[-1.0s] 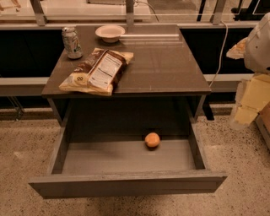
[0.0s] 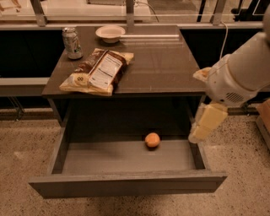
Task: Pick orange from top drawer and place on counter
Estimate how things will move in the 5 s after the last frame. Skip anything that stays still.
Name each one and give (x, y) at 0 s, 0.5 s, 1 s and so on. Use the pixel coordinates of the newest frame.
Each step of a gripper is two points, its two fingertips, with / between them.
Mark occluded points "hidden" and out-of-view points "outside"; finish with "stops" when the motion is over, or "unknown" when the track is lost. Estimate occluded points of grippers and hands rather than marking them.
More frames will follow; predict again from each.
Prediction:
robot gripper: (194, 140)/(195, 76) (178, 145)/(179, 86) (173, 146)/(176, 91) (165, 152)/(169, 102) (154, 161)/(160, 126) (154, 161)/(160, 127) (154, 164)/(162, 118) (152, 154)/(157, 126) (152, 152)/(157, 130) (150, 150)/(153, 133) (151, 144)/(153, 127)

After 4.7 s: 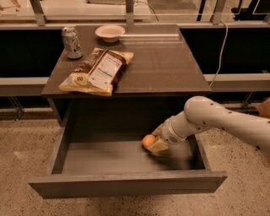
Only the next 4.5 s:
orange: (149, 142) (150, 132) (151, 122) (154, 109) (158, 89) (160, 75) stops
robot gripper: (150, 150)/(152, 134) (151, 141)/(153, 124) (153, 131)/(154, 113) (156, 118)/(156, 99) (159, 98)/(161, 81) (160, 83)/(163, 68) (160, 80)/(164, 67) (159, 81)/(164, 67) (158, 84)/(168, 63) (157, 88)/(172, 59)

